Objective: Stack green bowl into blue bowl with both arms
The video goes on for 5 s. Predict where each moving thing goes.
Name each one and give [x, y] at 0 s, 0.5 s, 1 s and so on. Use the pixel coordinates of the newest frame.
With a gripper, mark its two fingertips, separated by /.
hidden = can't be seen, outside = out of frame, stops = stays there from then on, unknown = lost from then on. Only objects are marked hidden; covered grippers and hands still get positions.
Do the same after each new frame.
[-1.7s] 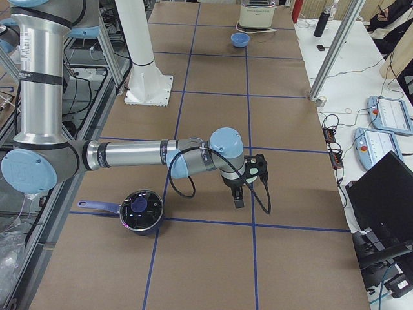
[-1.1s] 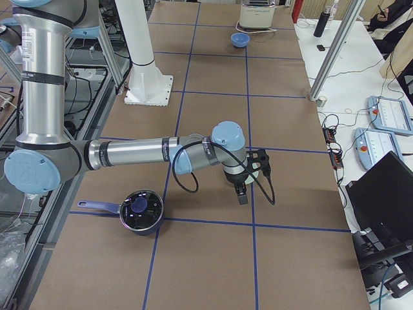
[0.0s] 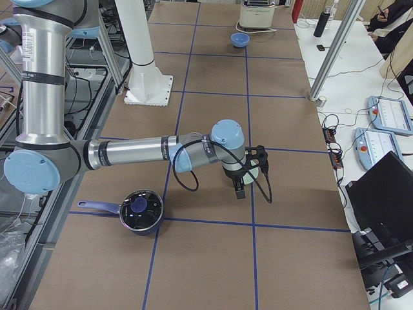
blue bowl: [240, 40] [240, 40] [240, 40] [240, 40] [240, 40] [241, 40] [243, 39] [245, 37] [244, 40] [237, 50] [232, 59]
right gripper: [241, 198]/[241, 194] [242, 196]/[242, 192] [244, 194]/[244, 190] [245, 193]/[245, 189] [245, 193]/[245, 190] [246, 192]/[246, 188] [249, 188]/[249, 184] [252, 185]/[252, 181] [258, 181]/[257, 177] [263, 186]/[263, 181] [263, 192]/[263, 188]
left gripper: outside outside [244, 33]/[244, 31] [244, 35]/[244, 33] [243, 36]/[243, 34] [243, 36]/[243, 34] [245, 35]/[245, 33] [247, 33]/[247, 31] [244, 35]/[244, 33] [236, 44]/[236, 42] [231, 53]/[231, 51]

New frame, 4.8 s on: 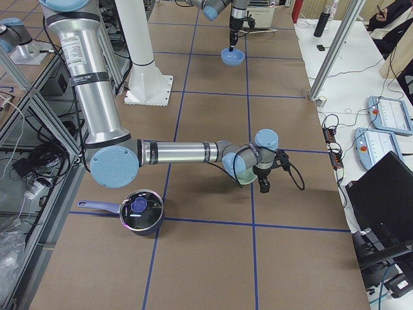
blue bowl: [232, 57] [233, 63] [233, 70] [234, 76] [235, 80] [231, 82] [227, 85] [225, 87] stops
green bowl: [243, 171] [243, 171] [243, 171] [243, 171] [243, 168] [243, 162] [243, 156] [244, 152] [245, 148] [247, 143] [249, 137]
right gripper: [265, 192]/[265, 188] [261, 192]/[260, 187] [257, 191]/[256, 186] [253, 189]/[252, 184] [247, 183]/[247, 179] [247, 177]/[247, 173] [247, 171]/[247, 167] [247, 166]/[247, 162] [247, 162]/[247, 159] [249, 156]/[249, 153] [251, 150]/[251, 147]
left gripper: [231, 51]/[231, 49] [231, 57]/[231, 55] [231, 64]/[231, 62] [232, 70]/[232, 68] [233, 74]/[233, 72] [229, 77]/[229, 75] [225, 79]/[225, 77] [224, 81]/[224, 78] [223, 81]/[223, 79] [222, 79]/[222, 76] [221, 76]/[221, 74]

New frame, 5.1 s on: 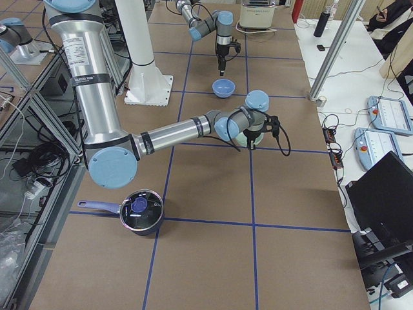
green bowl: [249, 136] [243, 109] [236, 89] [228, 84] [224, 83] stops
right gripper: [251, 149]/[251, 146] [240, 120]/[241, 117] [230, 97]/[232, 95] [222, 92]/[224, 90] [218, 91]/[220, 89] [216, 91]/[218, 90] [219, 91]/[222, 89] [221, 92]/[223, 90] [221, 93]/[224, 91] [221, 95]/[224, 92] [230, 97]/[232, 94]
left gripper: [221, 76]/[221, 73] [230, 52]/[230, 50] [237, 33]/[237, 31] [238, 24]/[238, 22] [238, 19]/[238, 17] [238, 17]/[238, 15] stops

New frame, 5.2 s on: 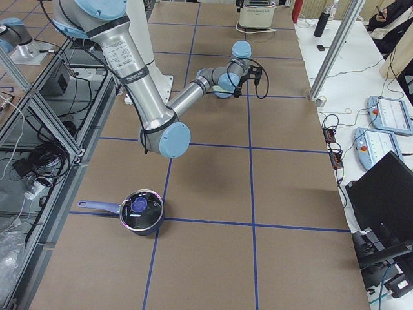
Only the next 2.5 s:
right gripper: [236, 98]/[238, 95] [248, 129]/[249, 126] [260, 161]/[260, 158] [265, 184]/[265, 180] [260, 196]/[260, 192] [256, 207]/[256, 203]

